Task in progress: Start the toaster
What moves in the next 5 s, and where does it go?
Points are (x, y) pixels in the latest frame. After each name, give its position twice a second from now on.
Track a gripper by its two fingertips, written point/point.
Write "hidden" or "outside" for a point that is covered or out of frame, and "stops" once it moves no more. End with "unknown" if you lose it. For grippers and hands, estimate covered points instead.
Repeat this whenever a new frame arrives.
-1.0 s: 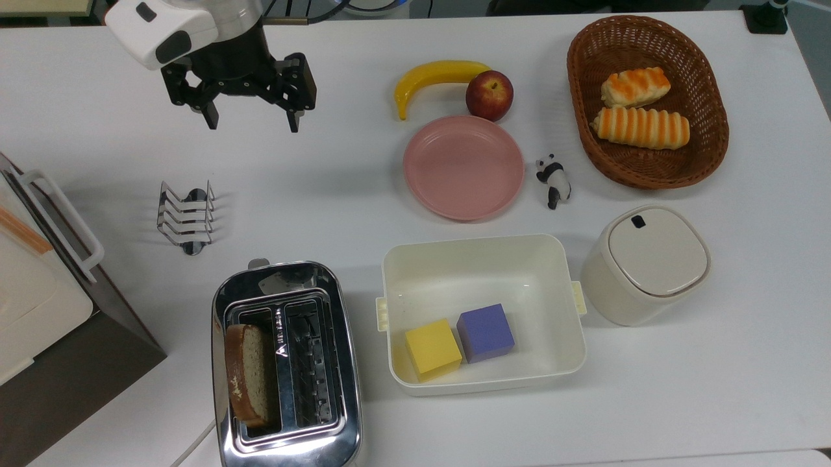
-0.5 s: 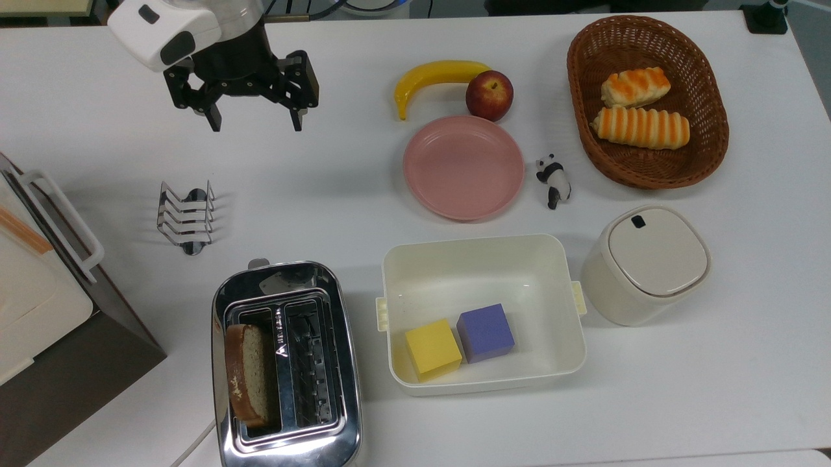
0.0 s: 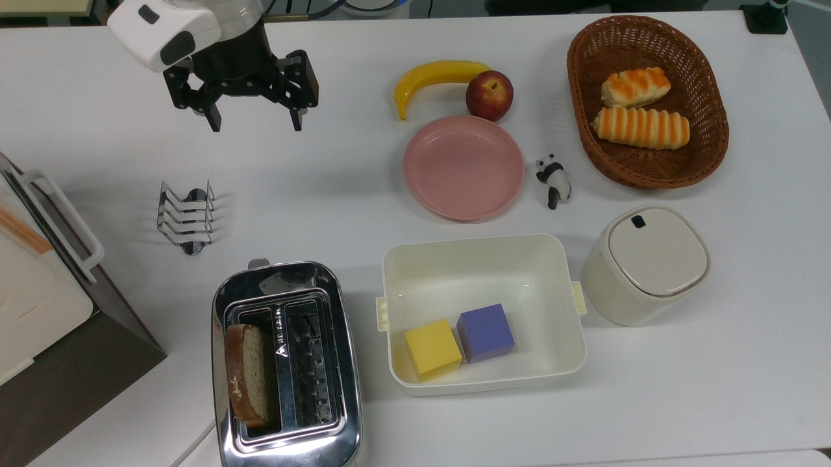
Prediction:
gripper: (220, 126)/(294, 125) (218, 125)/(292, 125) (236, 131)/(264, 131) (246, 131)/(247, 131) (238, 158)/(238, 158) (237, 207)/(237, 207) (246, 240)/(247, 240) (252, 264)/(252, 264) (257, 270)/(257, 270) (260, 271)/(261, 271) (266, 279)/(267, 279)

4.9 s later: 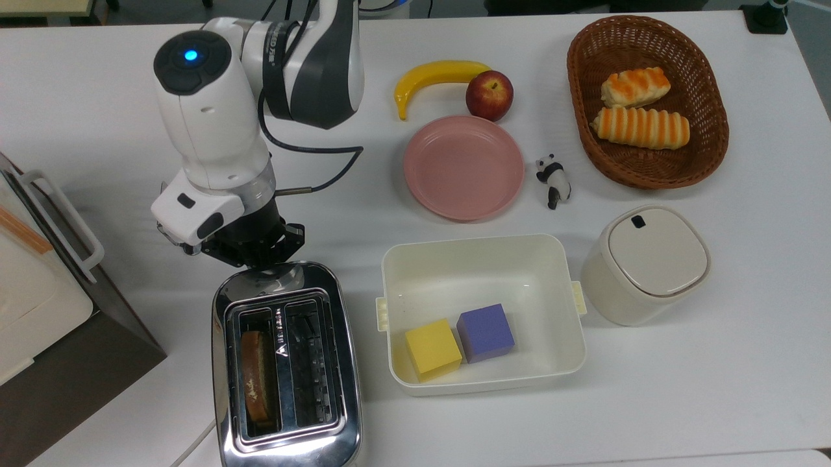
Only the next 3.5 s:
gripper: (266, 277)/(267, 277) (266, 280)/(266, 280) (266, 280)/(266, 280) (260, 280)/(260, 280) (252, 257)/(254, 257) (235, 202)/(266, 199) (209, 136)/(277, 130) (203, 128)/(277, 122)

